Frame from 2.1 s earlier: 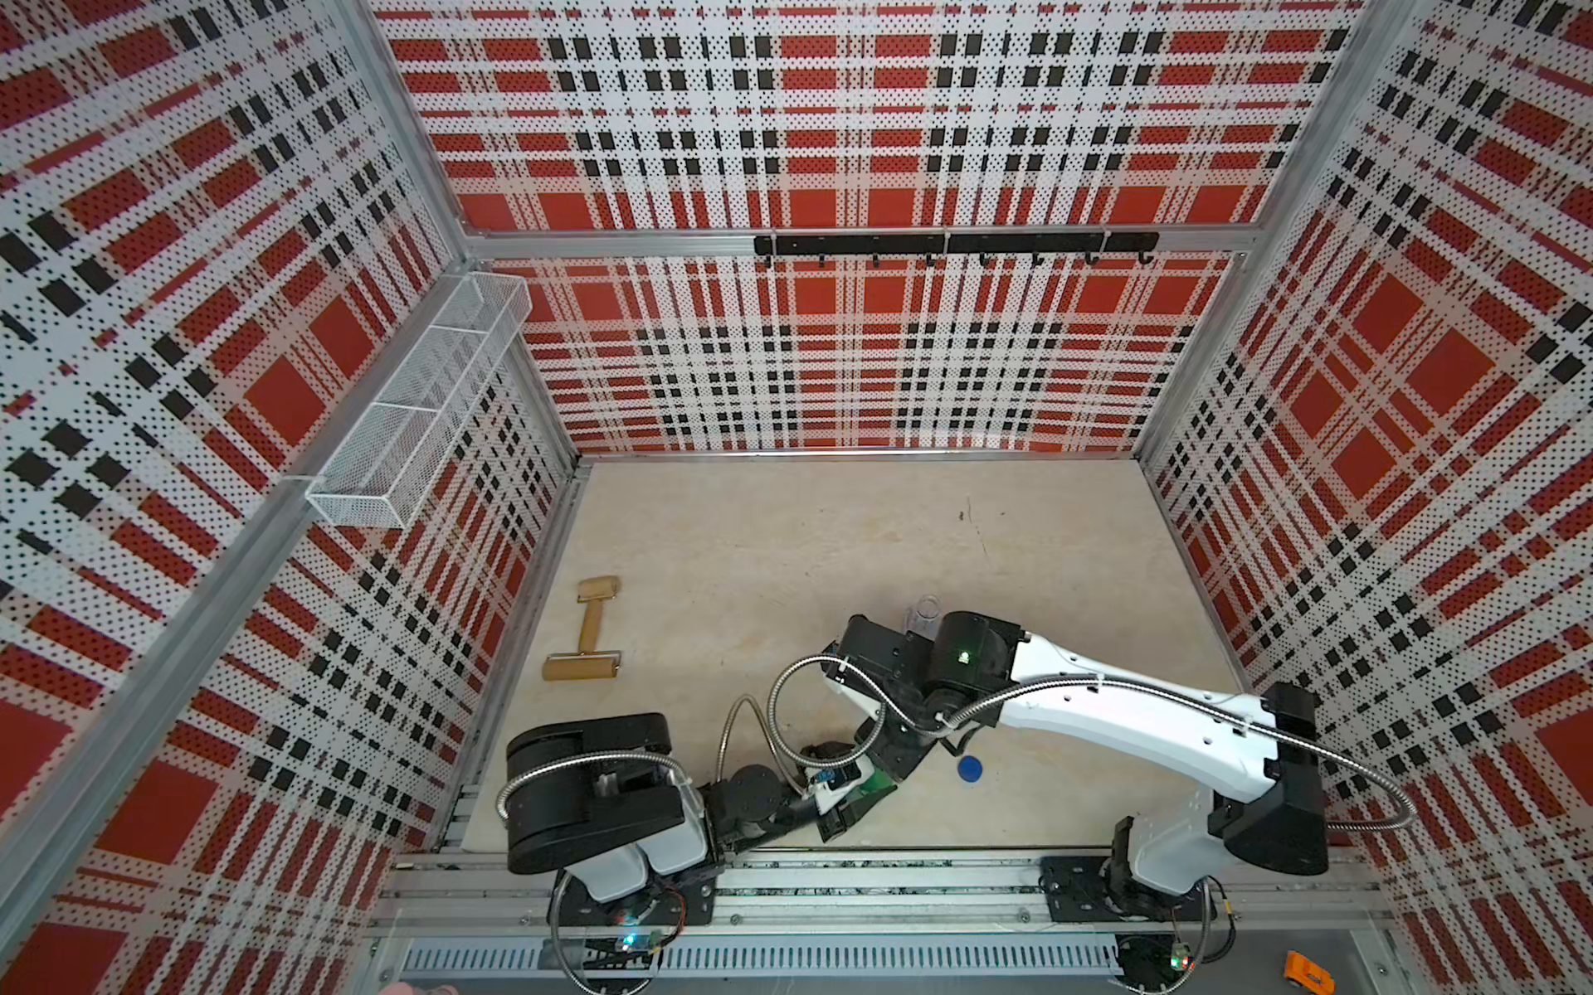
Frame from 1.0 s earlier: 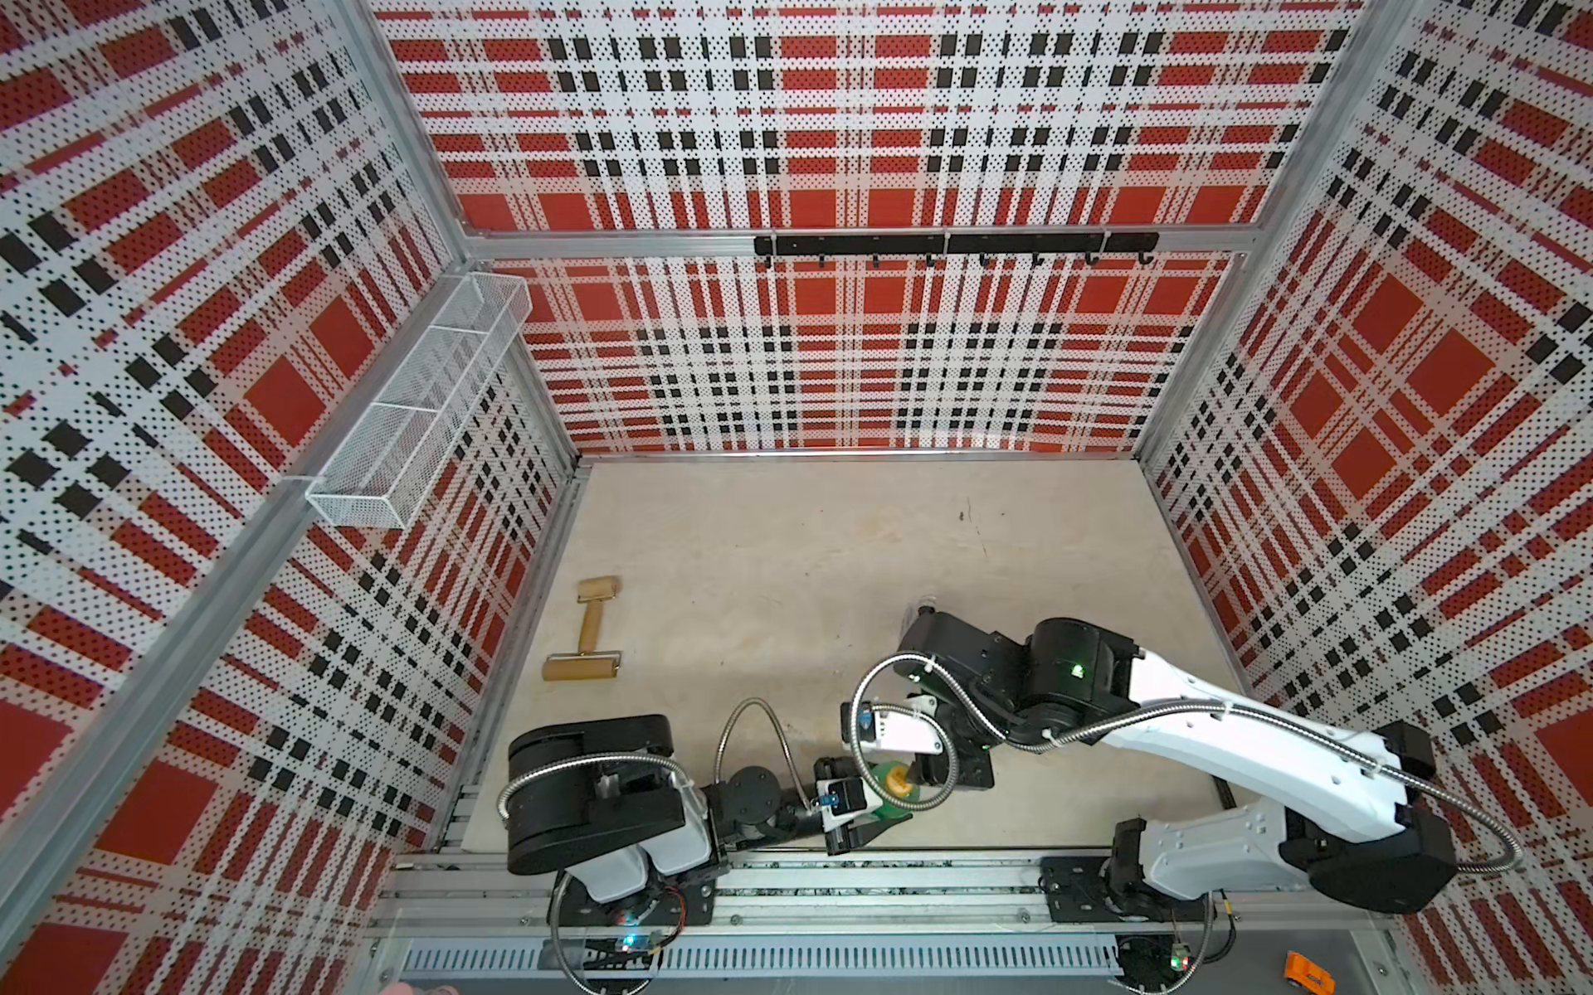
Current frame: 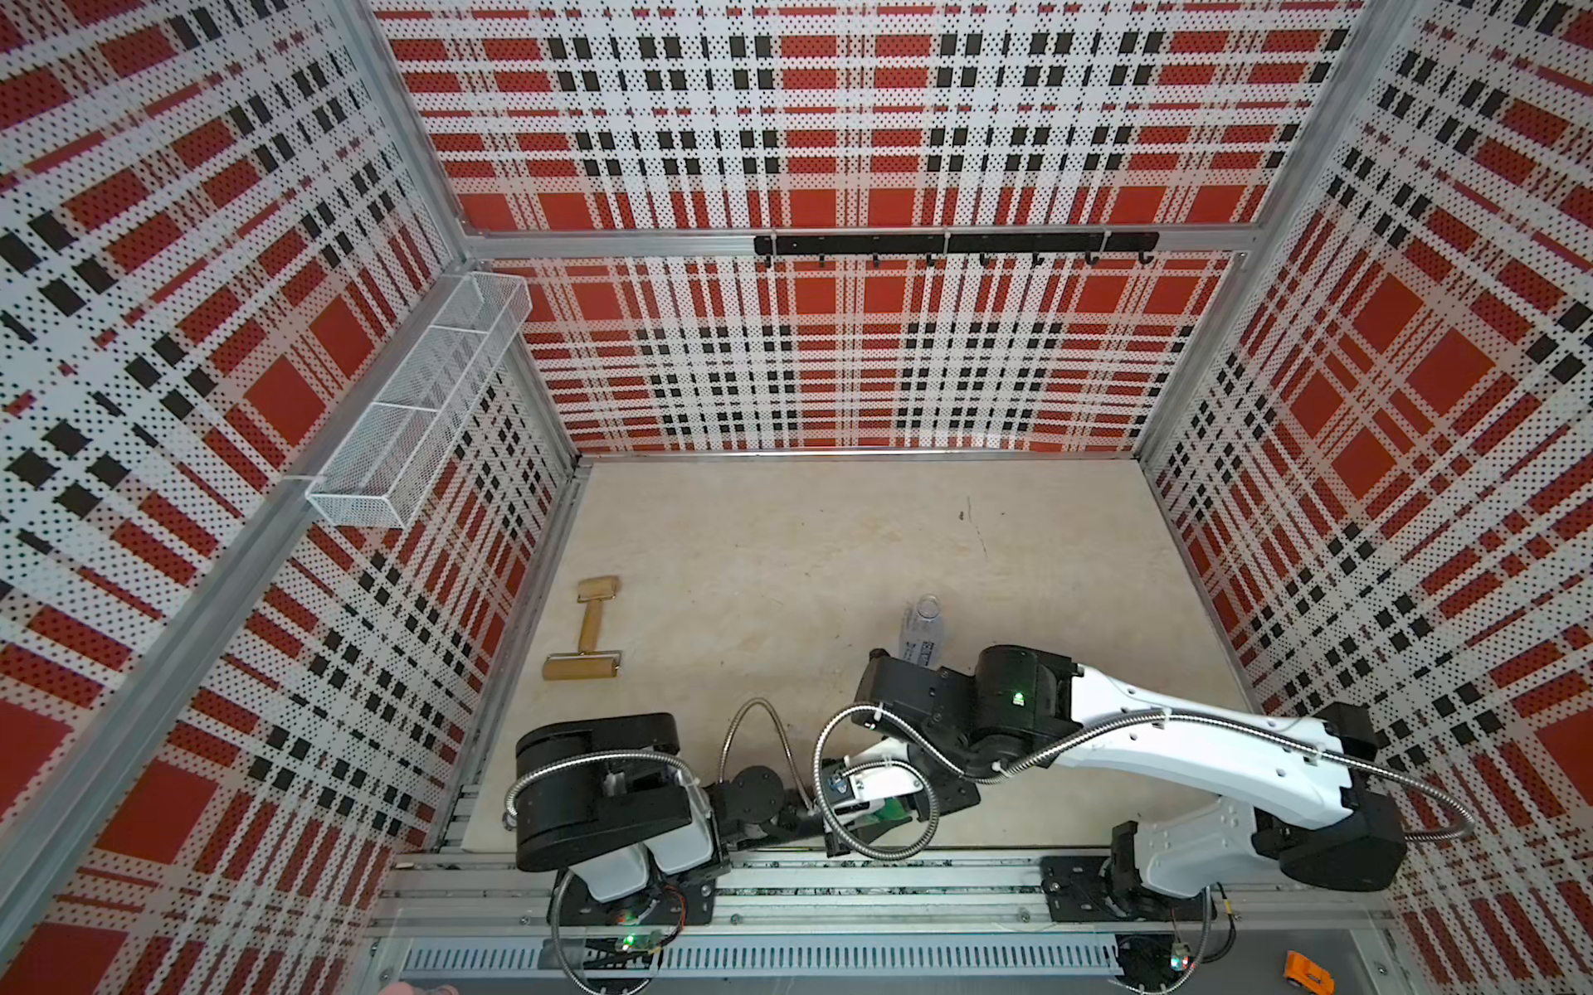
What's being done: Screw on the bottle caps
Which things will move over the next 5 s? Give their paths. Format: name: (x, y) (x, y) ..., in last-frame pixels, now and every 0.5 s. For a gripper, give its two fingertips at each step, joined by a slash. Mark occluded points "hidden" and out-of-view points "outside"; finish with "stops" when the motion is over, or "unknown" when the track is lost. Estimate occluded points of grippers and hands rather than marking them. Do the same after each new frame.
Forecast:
robot's left gripper: (900, 774)/(909, 819) (888, 771)/(898, 812) (877, 757)/(891, 797) (877, 750)/(892, 790) (893, 762)/(905, 806) (898, 774)/(907, 819) (899, 775)/(908, 820) (898, 776)/(907, 821) (890, 771)/(900, 813) (877, 762)/(889, 802) (874, 751)/(889, 789)
robot's right gripper: (902, 793)/(894, 767) (891, 791)/(891, 766) (874, 770)/(887, 751) (858, 746)/(883, 729) (891, 743)/(903, 704) (910, 801)/(902, 762) (904, 804)/(896, 769) (901, 800)/(895, 771) (890, 794)/(893, 767) (879, 786)/(895, 768) (876, 767)/(894, 752)

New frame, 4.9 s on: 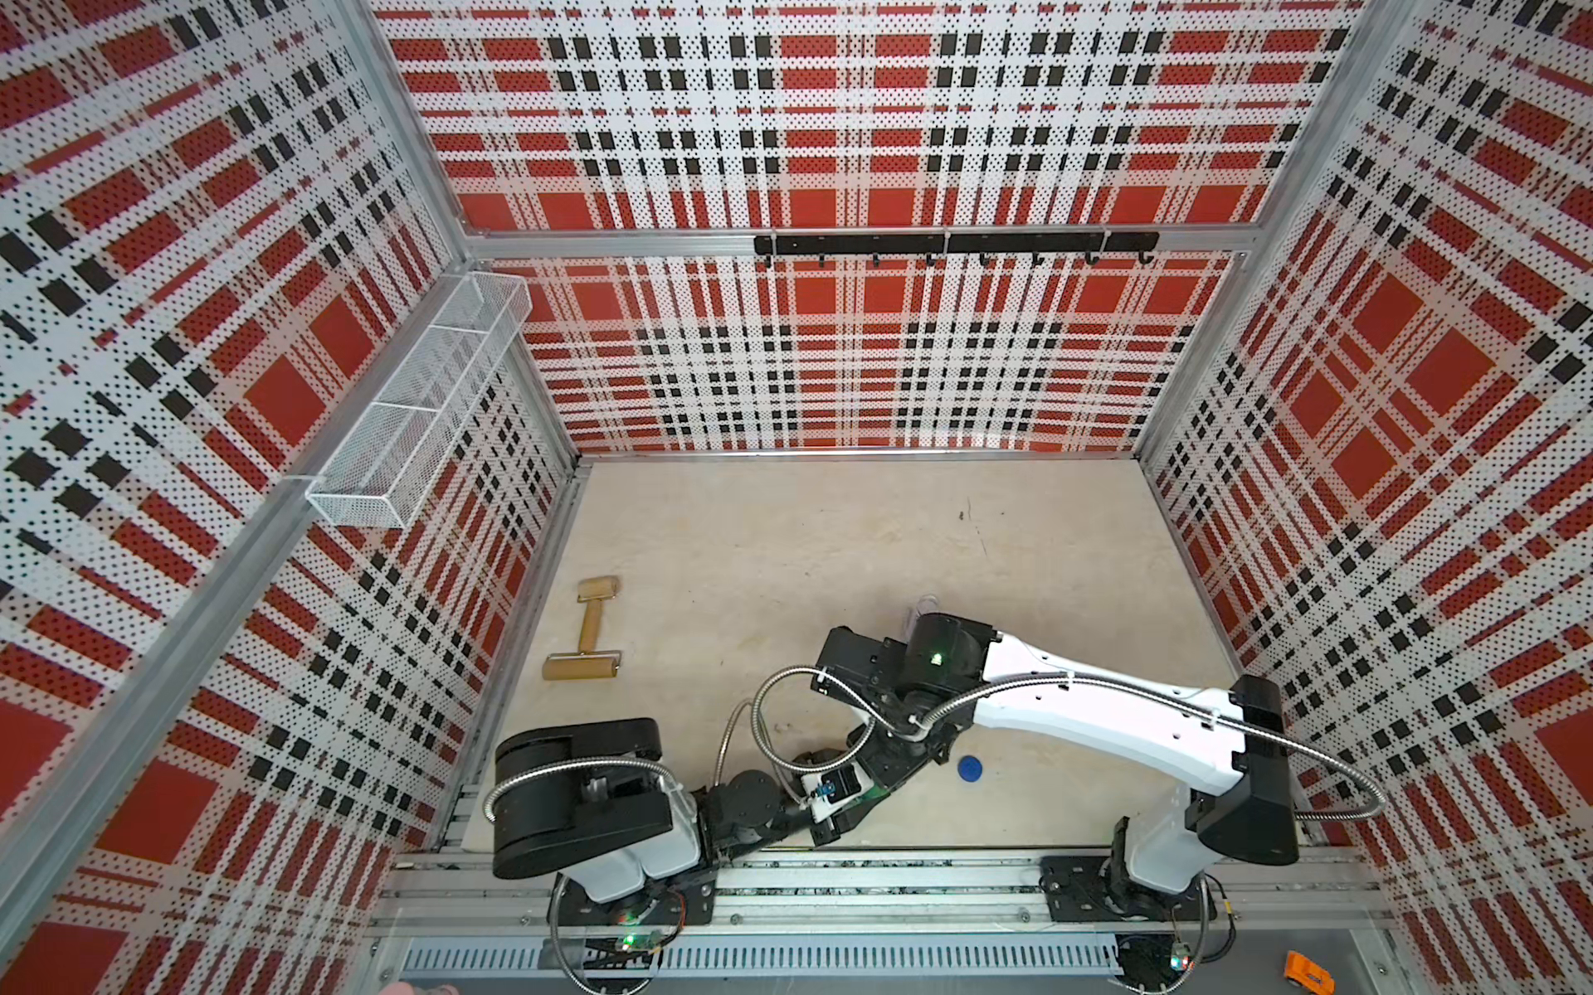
green bottle: (864, 784) (879, 779) (859, 724) (840, 670) (822, 627) (815, 625) stops
yellow bottle cap: hidden (894, 761) (867, 702) (840, 642) (817, 595) (810, 595) stops
robot's left gripper: (873, 755)/(888, 794) (887, 746)/(903, 787) (872, 719)/(890, 758) (831, 649)/(861, 673) (810, 613)/(843, 625) (796, 615)/(834, 622) (786, 627)/(834, 634) (784, 640)/(845, 650) (781, 627)/(848, 645) (737, 546)/(805, 560) (709, 565)/(778, 580)
robot's right gripper: (875, 775)/(894, 761) (899, 732)/(920, 697) (896, 712)/(937, 657) (922, 659)/(980, 618) (948, 641)/(1011, 609) (944, 650)/(1005, 614) (938, 650)/(999, 614) (923, 629)/(985, 602) (915, 605)/(977, 596) (906, 600)/(962, 598) (906, 609)/(947, 608)

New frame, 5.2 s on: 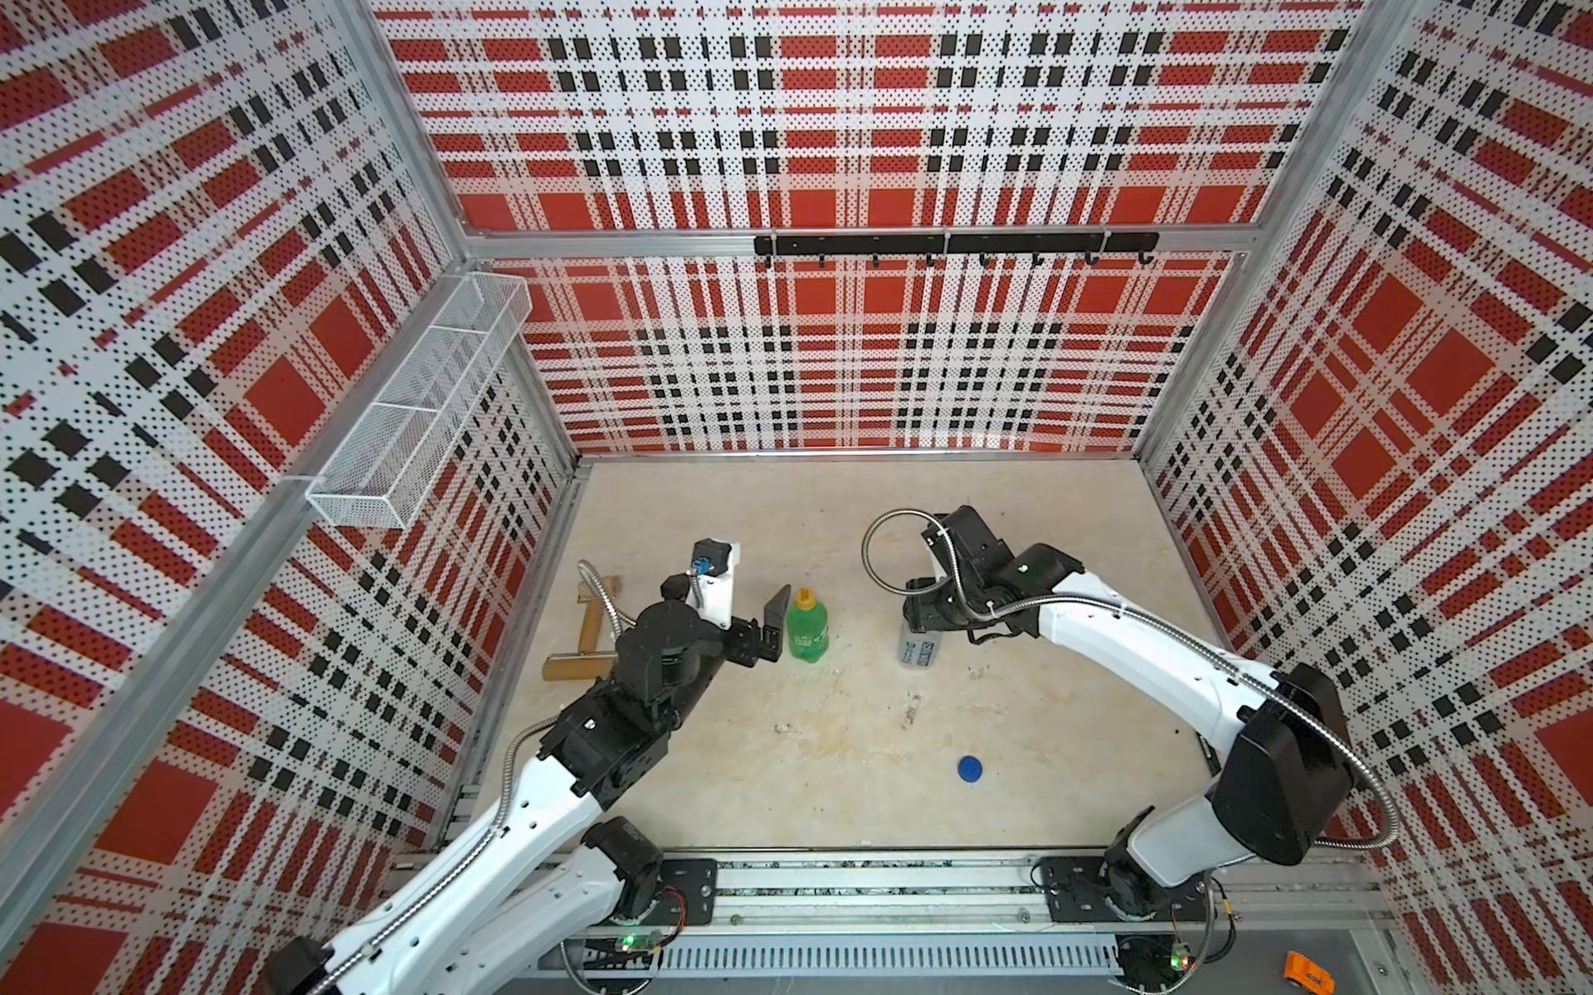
clear plastic bottle: (921, 632) (918, 632) (916, 632) (913, 629) (913, 612) (874, 654) (856, 674) stops
robot's left gripper: (716, 567)/(785, 588) (714, 573)/(784, 597) (716, 574)/(785, 598) (724, 577)/(793, 606) (811, 615)/(861, 681) (821, 630)/(866, 698) (825, 637)/(867, 703) (832, 648)/(865, 702) (837, 653)/(863, 701) stops
robot's right gripper: (907, 610)/(944, 608) (911, 607)/(943, 605) (912, 609)/(938, 607) (913, 607)/(936, 605) (924, 597)/(947, 589) (896, 644)/(916, 627) (883, 665)/(900, 647) (876, 669)/(892, 650) (873, 670)/(889, 650) stops

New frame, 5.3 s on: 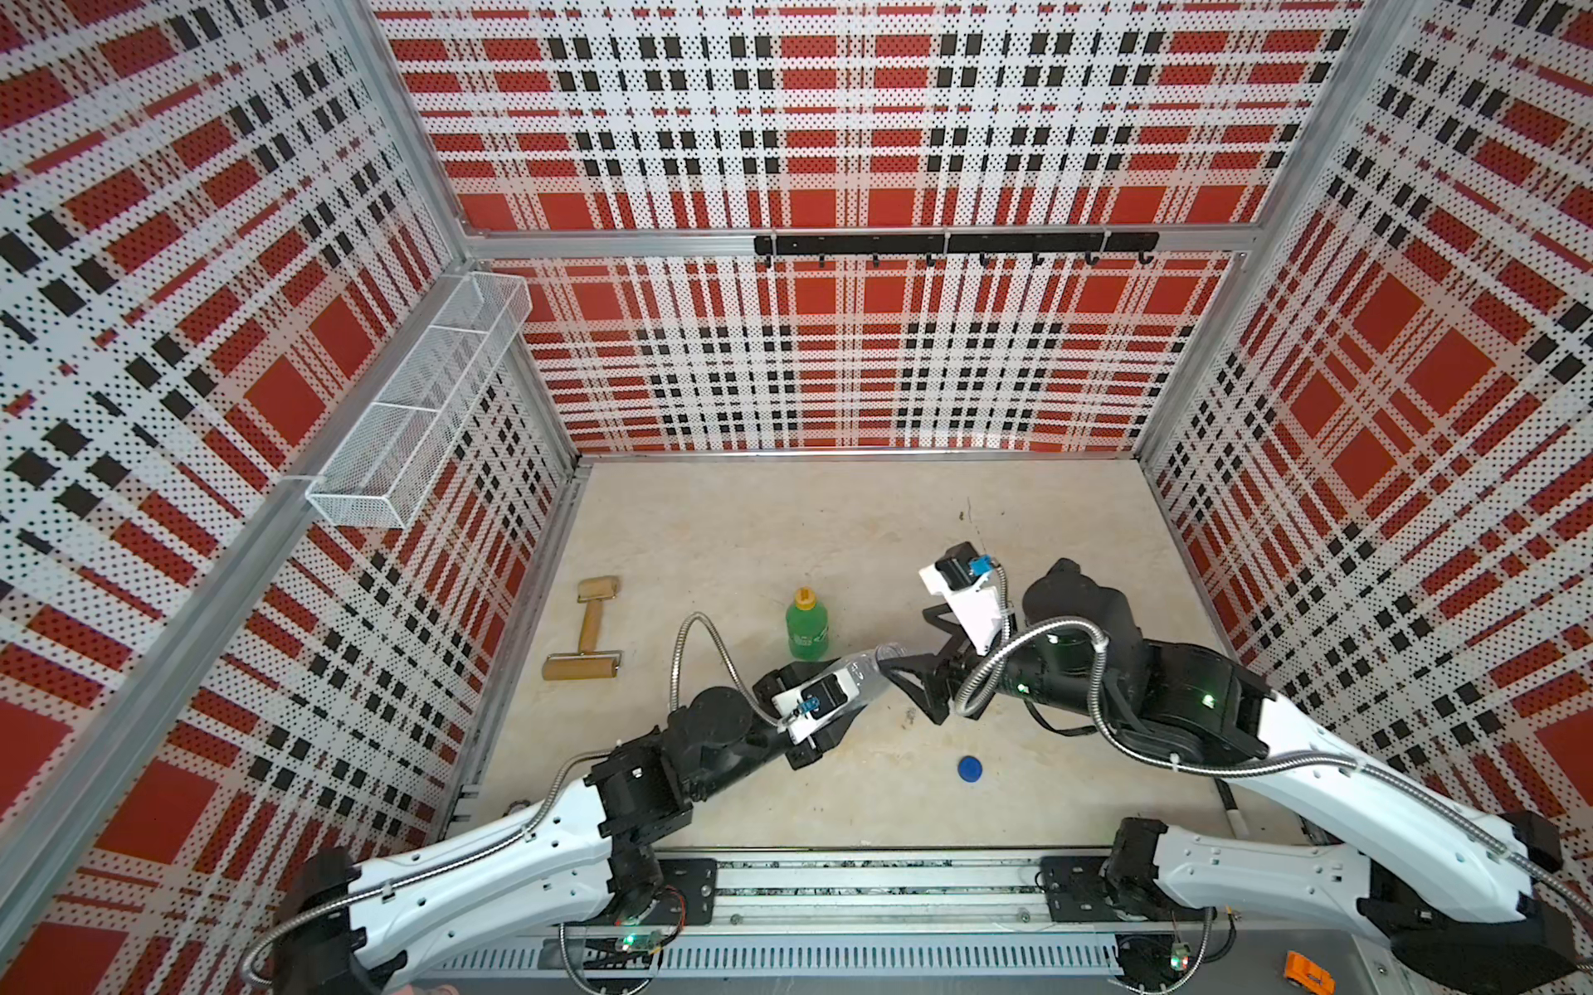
clear plastic bottle: (854, 679) (859, 684) (856, 726) stops
robot's left gripper: (841, 660)/(863, 700) (854, 664)/(880, 706) (854, 699)/(880, 739) (845, 709)/(871, 747) stops
robot's right gripper: (882, 664)/(926, 614) (979, 606)/(1045, 581) (955, 685)/(1021, 672) (953, 748)/(1006, 746) (957, 765)/(999, 763) (955, 764)/(990, 760) (957, 768)/(986, 762) (956, 770)/(981, 764) (959, 771)/(984, 766) (960, 707)/(989, 701) (965, 770)/(1004, 762)

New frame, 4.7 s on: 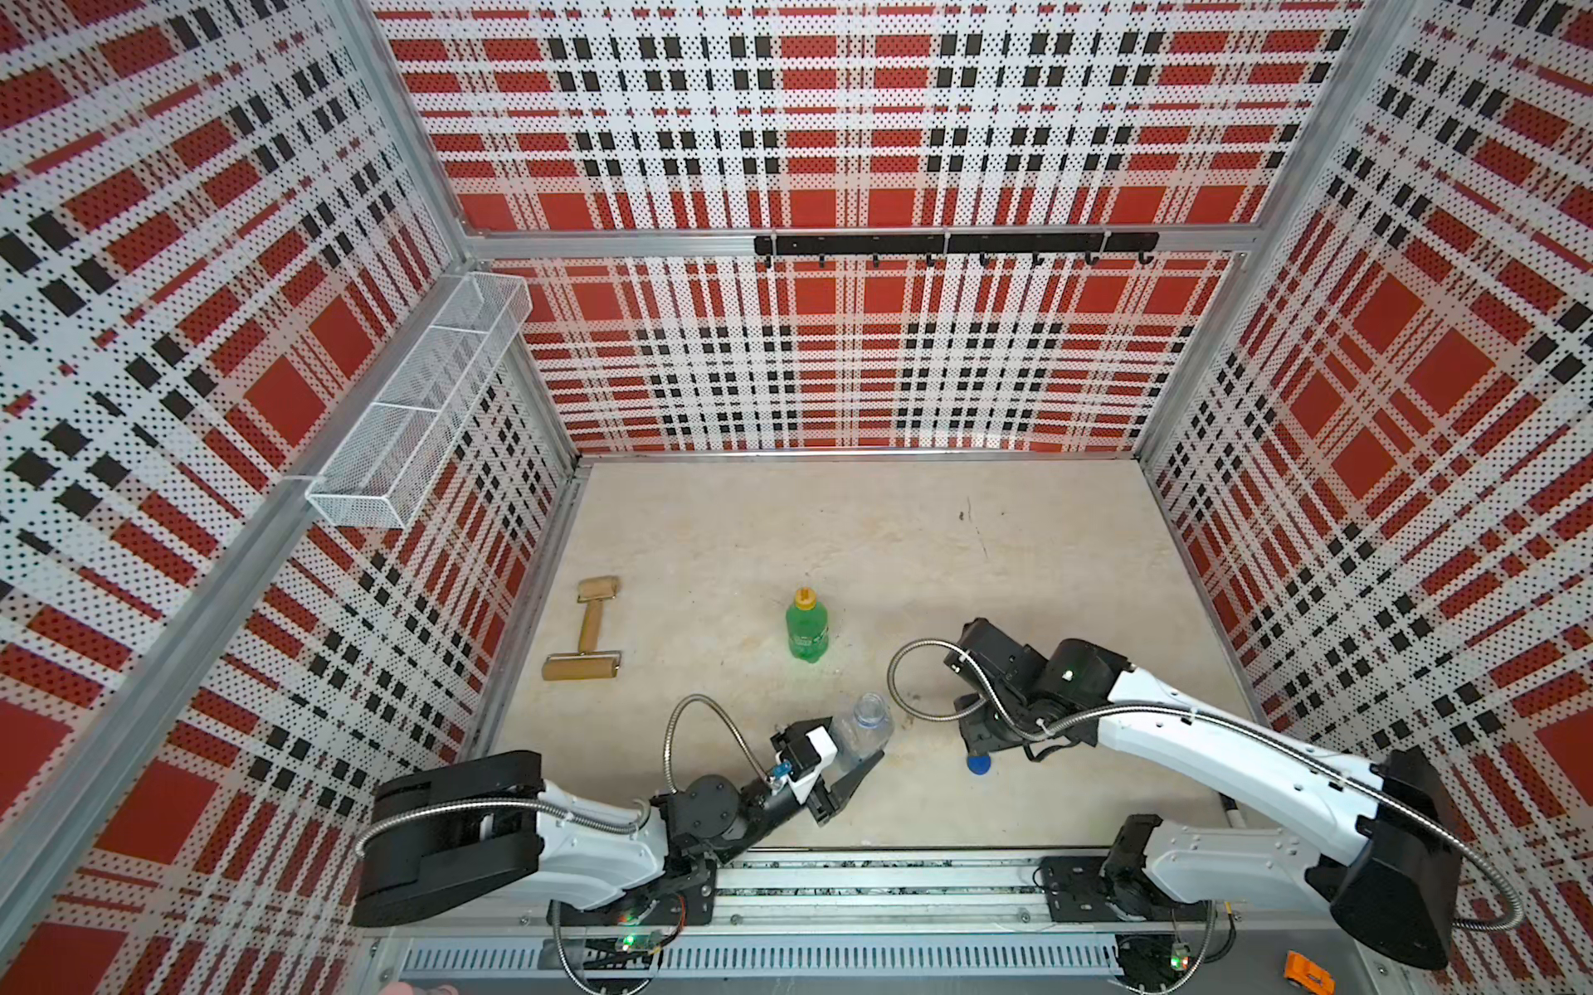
clear plastic bottle: (856, 739) (856, 739) (856, 739) (862, 741) (869, 751) (881, 761) stops
blue bottle cap: (978, 761) hidden hidden hidden hidden (938, 709) (923, 729) stops
robot's left gripper: (855, 712)/(881, 751) (854, 712)/(880, 750) (854, 712)/(880, 750) (855, 714)/(881, 752) (867, 726)/(890, 765) (885, 734)/(905, 776) stops
robot's right gripper: (963, 733)/(998, 725) (961, 768)/(996, 763) (964, 766)/(990, 762) (972, 754)/(994, 750) (947, 684)/(968, 673) (933, 724)/(949, 706) (918, 746)/(932, 725) stops

